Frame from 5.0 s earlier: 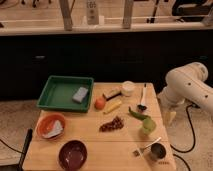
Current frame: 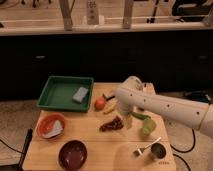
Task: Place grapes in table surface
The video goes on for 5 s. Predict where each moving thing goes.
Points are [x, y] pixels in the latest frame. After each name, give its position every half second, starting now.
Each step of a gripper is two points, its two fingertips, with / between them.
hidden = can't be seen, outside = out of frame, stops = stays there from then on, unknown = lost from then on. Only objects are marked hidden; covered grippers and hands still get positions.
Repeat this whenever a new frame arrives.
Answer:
robot's right gripper: [127, 130]/[114, 112] [126, 131]/[114, 114] [126, 133]/[113, 115] [125, 134]/[113, 116] [125, 134]/[113, 116] [125, 135]/[113, 117] [124, 136]/[113, 117] [124, 136]/[113, 118] [123, 136]/[113, 118] [121, 134]/[114, 121] [120, 129]/[117, 125]

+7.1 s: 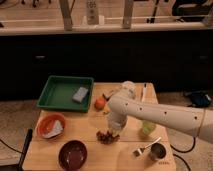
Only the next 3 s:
bunch of dark red grapes: [108, 137] [108, 132] [108, 129] [108, 129] stops
robot's right gripper: [113, 137]/[111, 135] [112, 129]/[110, 127] [109, 126]/[107, 125] [108, 127]/[106, 125] [108, 128]/[106, 127] [110, 128]/[107, 127] [110, 128]/[108, 127]

